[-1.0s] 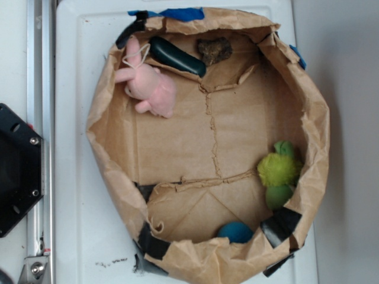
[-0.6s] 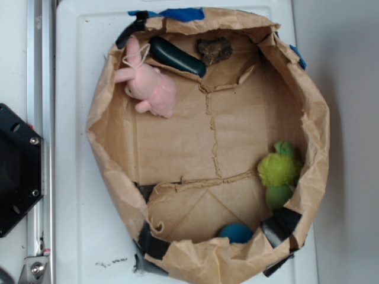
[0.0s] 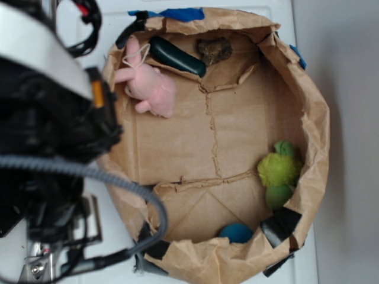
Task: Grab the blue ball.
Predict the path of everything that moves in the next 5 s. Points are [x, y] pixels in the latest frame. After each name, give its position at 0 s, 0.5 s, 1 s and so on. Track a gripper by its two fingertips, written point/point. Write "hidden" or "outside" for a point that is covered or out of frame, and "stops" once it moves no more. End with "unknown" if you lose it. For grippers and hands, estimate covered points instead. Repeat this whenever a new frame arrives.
robot's right gripper: [79, 123]/[92, 208] [145, 121]/[160, 197] [191, 111]/[193, 184] [220, 135]/[184, 199] [242, 146]/[187, 200] [242, 128]/[197, 176] [244, 146]/[202, 186] [241, 179]/[195, 214] [243, 180]/[196, 215] [250, 195]/[197, 219] [248, 200]/[198, 219]

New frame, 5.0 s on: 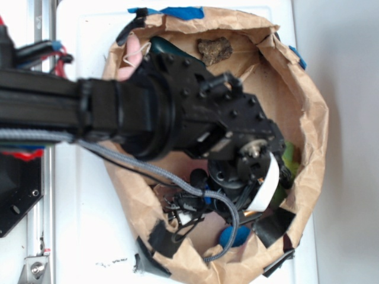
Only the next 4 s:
blue ball: [235, 238] [235, 239] [237, 240] [244, 241] [238, 229] [223, 200] [182, 169] [174, 145] [187, 125]
robot's right gripper: [248, 200]/[198, 219] [250, 217]/[200, 233] [263, 240]/[211, 255] [268, 250]/[225, 262] [258, 243]/[221, 252] [243, 185]/[215, 211] [180, 154]/[172, 190] [158, 130]/[163, 167] [174, 120]/[180, 158]

